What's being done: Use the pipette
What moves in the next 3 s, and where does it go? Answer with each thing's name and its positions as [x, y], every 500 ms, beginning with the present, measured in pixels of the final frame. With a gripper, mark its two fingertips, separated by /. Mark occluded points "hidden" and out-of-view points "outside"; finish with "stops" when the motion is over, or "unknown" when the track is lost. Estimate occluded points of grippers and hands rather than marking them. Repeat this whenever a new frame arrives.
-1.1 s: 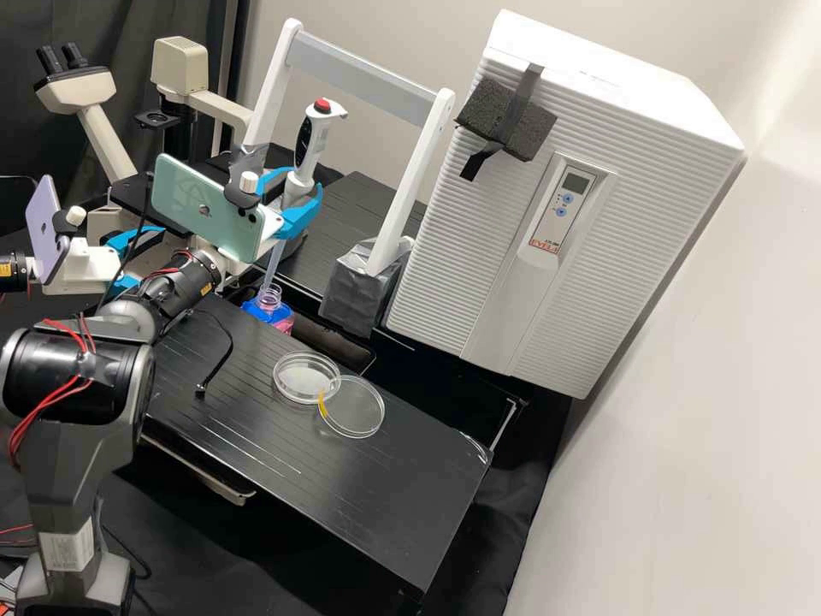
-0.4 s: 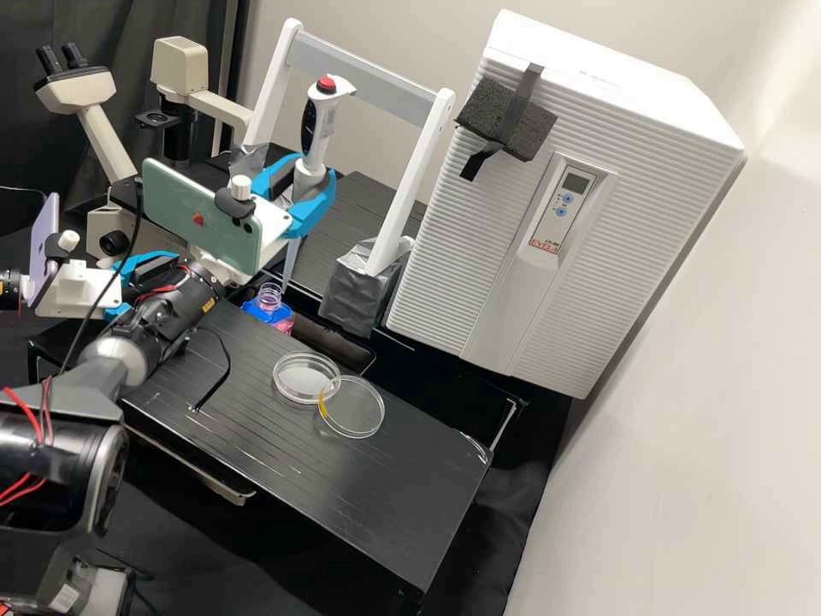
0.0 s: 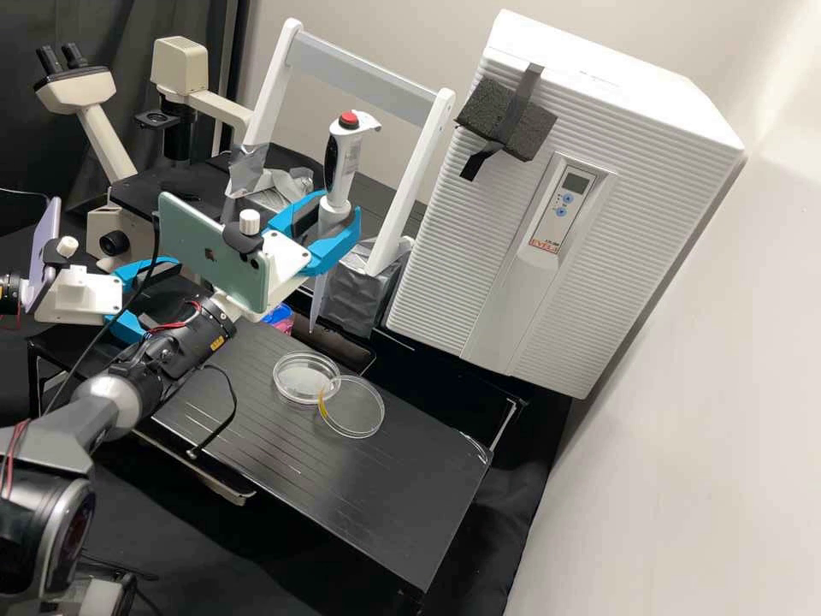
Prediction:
white pipette with red button: [335, 205] [330, 226] [323, 237] [327, 229] [311, 148] [295, 83] [316, 80]
robot's left gripper: [169, 346]/[166, 264] [169, 350]/[167, 267] [168, 353]/[168, 269] [168, 353]/[168, 269] [182, 308]/[169, 229] [191, 275]/[168, 203] [182, 233]/[153, 165]
robot's right gripper: [354, 217]/[325, 197] [349, 240]/[319, 221] [343, 247]/[313, 229] [347, 230]/[317, 212] [329, 131]/[294, 117] [323, 80]/[289, 72] [363, 93]/[331, 83]

